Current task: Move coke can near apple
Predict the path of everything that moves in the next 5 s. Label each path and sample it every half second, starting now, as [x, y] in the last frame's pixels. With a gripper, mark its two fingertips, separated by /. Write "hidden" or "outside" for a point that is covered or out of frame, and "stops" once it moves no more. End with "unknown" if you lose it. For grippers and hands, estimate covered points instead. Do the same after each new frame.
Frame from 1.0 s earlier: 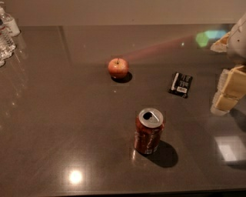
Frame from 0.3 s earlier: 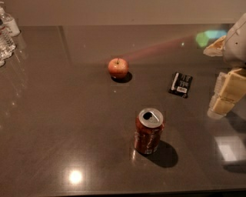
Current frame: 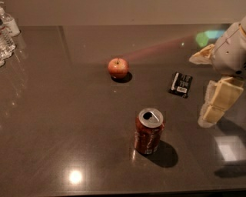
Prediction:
red coke can: [149, 132] [149, 132] [149, 132] [149, 132] [149, 132] [148, 129] [147, 116] [144, 99] [138, 83] [134, 77] [135, 75]
robot gripper with yellow fingers: [190, 60]/[203, 124] [172, 74]/[189, 140] [155, 86]/[175, 155] [146, 92]/[165, 162] [139, 102]/[153, 158] [137, 111]/[146, 144] [137, 102]/[142, 126] [136, 85]/[138, 107] [133, 69]/[132, 90] [129, 64]/[128, 82] [130, 63]/[128, 79]

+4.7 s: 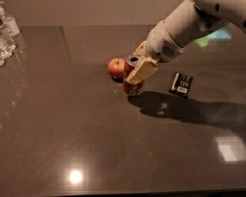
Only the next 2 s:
red coke can: [134, 75] [135, 75] [135, 73] [135, 72] [134, 70]
robot gripper with yellow fingers: [129, 63]/[128, 80] [130, 63]/[128, 79] [130, 62]/[128, 77] [130, 61]/[128, 76] [130, 60]/[127, 74]

